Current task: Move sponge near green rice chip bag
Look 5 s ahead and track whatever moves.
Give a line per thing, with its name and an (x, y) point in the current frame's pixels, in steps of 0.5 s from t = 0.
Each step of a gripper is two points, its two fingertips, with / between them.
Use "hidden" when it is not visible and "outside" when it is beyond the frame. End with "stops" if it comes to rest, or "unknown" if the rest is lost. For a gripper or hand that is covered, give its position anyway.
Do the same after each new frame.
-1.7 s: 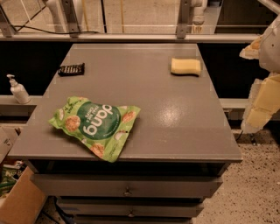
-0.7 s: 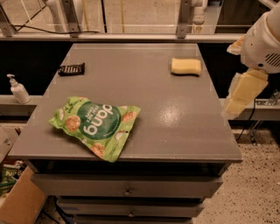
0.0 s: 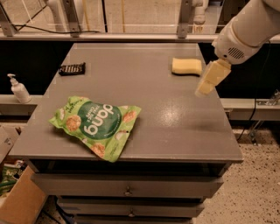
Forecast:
robot gripper with yellow fingers: (199, 95)/(213, 44) (193, 89)/(206, 45) (187, 83)/(199, 46) (185, 80)/(197, 48) (182, 81)/(195, 50) (181, 82)/(194, 51) (182, 81)/(195, 51) (186, 79)/(199, 49) (192, 79)/(203, 51) (196, 76)/(203, 57) (201, 71)/(204, 62)

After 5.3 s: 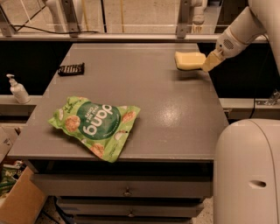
yellow sponge: (190, 61) (190, 59) (189, 60) (188, 63) (190, 66) (187, 79) (181, 98) (180, 101) (177, 106) (170, 116) (164, 124)
robot gripper with yellow fingers: (203, 70)/(206, 61) (204, 70)/(207, 61) (204, 71)/(206, 63) (204, 73)/(205, 64) (207, 75)/(208, 66) (204, 86)/(206, 76) (198, 103)/(199, 93) (196, 107)/(197, 97) (193, 110)/(194, 100) (188, 118)/(189, 108) (183, 125)/(184, 115)

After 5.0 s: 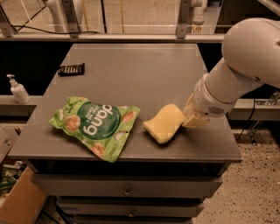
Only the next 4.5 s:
yellow sponge: (164, 124) (161, 127) (159, 127) (154, 131) stops
robot gripper with yellow fingers: (183, 125)/(184, 115) (179, 128)/(179, 118) (177, 129)/(178, 118) (172, 132)/(172, 121) (171, 132)/(171, 121) (171, 133)/(171, 117) (180, 156)/(175, 100) (185, 157)/(178, 94) (196, 150)/(189, 88) (222, 139)/(214, 76)

